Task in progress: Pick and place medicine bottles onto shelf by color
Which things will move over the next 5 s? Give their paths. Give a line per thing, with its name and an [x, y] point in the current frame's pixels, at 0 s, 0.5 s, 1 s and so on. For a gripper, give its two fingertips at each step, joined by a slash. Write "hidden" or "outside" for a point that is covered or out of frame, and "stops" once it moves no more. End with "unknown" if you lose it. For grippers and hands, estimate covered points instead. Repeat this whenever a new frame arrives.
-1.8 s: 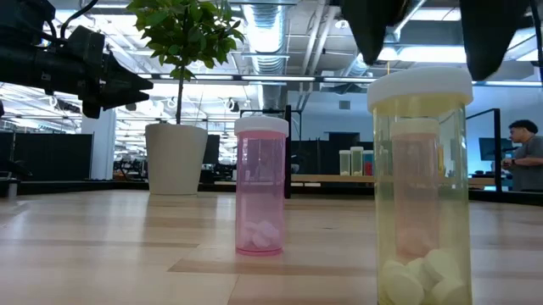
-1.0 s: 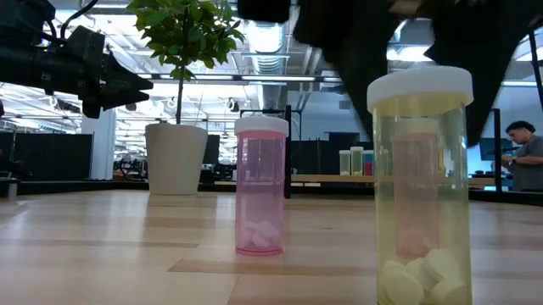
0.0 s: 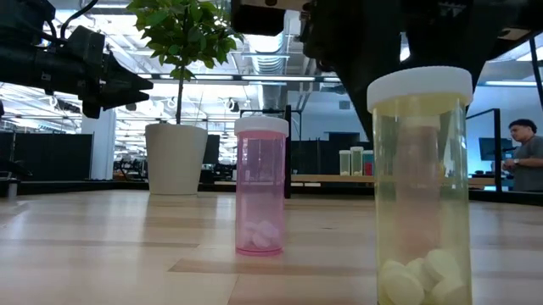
pink pill bottle: [418, 183] [377, 118] [396, 122] [408, 130] [395, 146] [389, 156] [387, 159] stops
robot's right gripper: [370, 164]/[424, 168] [357, 109]/[388, 111] [368, 102]/[388, 102] [401, 134]/[420, 134] [385, 150]/[400, 151] [376, 160]/[390, 161] [380, 161]/[394, 162] [382, 165]/[396, 166] [380, 165]/[397, 166] [373, 146]/[399, 147] [366, 123]/[398, 123]

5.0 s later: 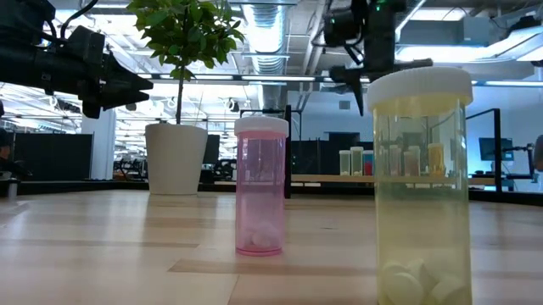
yellow pill bottle: [422, 190] [422, 190] [422, 190] [422, 190] [422, 190] [422, 190] [422, 190] [422, 190] [422, 190] [422, 190] [412, 132]
robot's right gripper: [366, 123]/[398, 123] [379, 86]/[428, 89] [379, 75]/[452, 84] outside/[454, 25] outside outside [309, 46]/[504, 111] [280, 135]/[526, 199] [272, 164]/[518, 222] [279, 170]/[479, 216] [333, 180]/[453, 205]

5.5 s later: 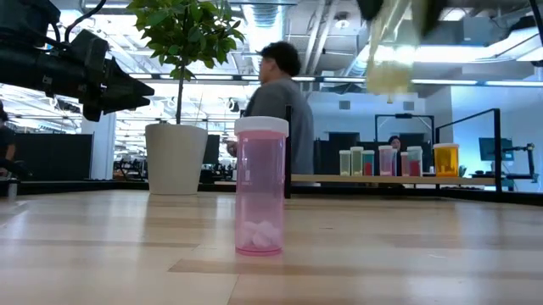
yellow pill bottle: [395, 36] [400, 16] [417, 85] [397, 111] [385, 118] [376, 121] [361, 134] [364, 149] [366, 158] stops
robot's right gripper: [359, 22]/[417, 38] [390, 16]/[416, 20] [412, 92]/[434, 91] [383, 122]/[399, 122] [398, 124]/[409, 123] [378, 127]/[389, 128] [352, 140]/[365, 142] [359, 156]/[373, 157] [360, 165]/[374, 167] [358, 173]/[371, 175] [358, 174]/[371, 175]

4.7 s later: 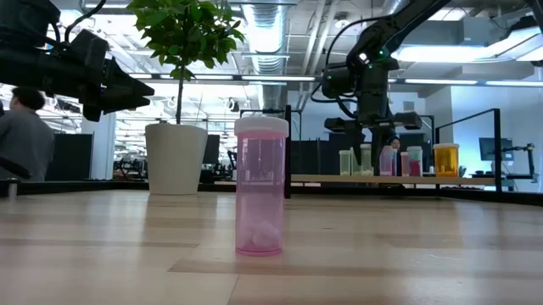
robot's right gripper: [358, 174]/[372, 175] [358, 174]/[372, 176] [354, 172]/[380, 175] [360, 127]/[386, 133] [365, 67]/[385, 82] [394, 53]/[402, 77] [430, 36]/[427, 65] [434, 57]/[433, 85] [426, 82]/[426, 109] [421, 91]/[422, 119] [421, 93]/[422, 120]

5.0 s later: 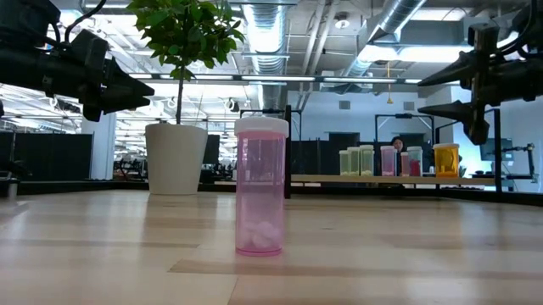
pink pill bottle: [260, 186] [260, 186] [260, 186] [260, 186] [260, 186] [260, 186] [260, 186] [260, 186] [260, 186] [255, 186] [247, 184]
robot's left gripper: [150, 102]/[154, 94] [150, 99]/[153, 97] [151, 103]/[154, 89] [154, 84]/[155, 66] [176, 58]/[179, 40] [193, 92]/[209, 76] [208, 110]/[239, 97] [210, 92]/[265, 76] [159, 121]/[310, 95] [167, 166]/[315, 147] [190, 185]/[275, 176]

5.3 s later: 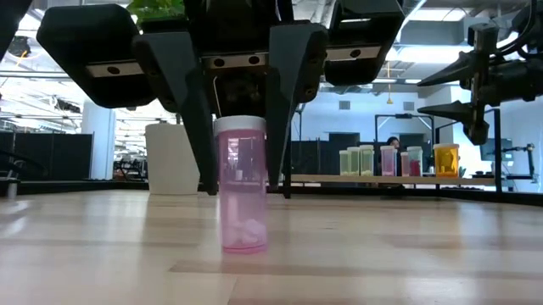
pink pill bottle: [243, 184] [248, 176] [271, 133] [284, 129] [277, 147] [276, 171] [278, 181] [283, 182] [288, 182] stops
robot's left gripper: [203, 188]/[256, 183] [214, 182]/[258, 176] [250, 137]/[278, 133] [272, 135]/[286, 132] [268, 146]/[277, 146] [265, 177]/[273, 178] [267, 184]/[275, 185] [275, 185]/[287, 186] [266, 168]/[284, 168] [261, 129]/[286, 125] [224, 74]/[244, 68]

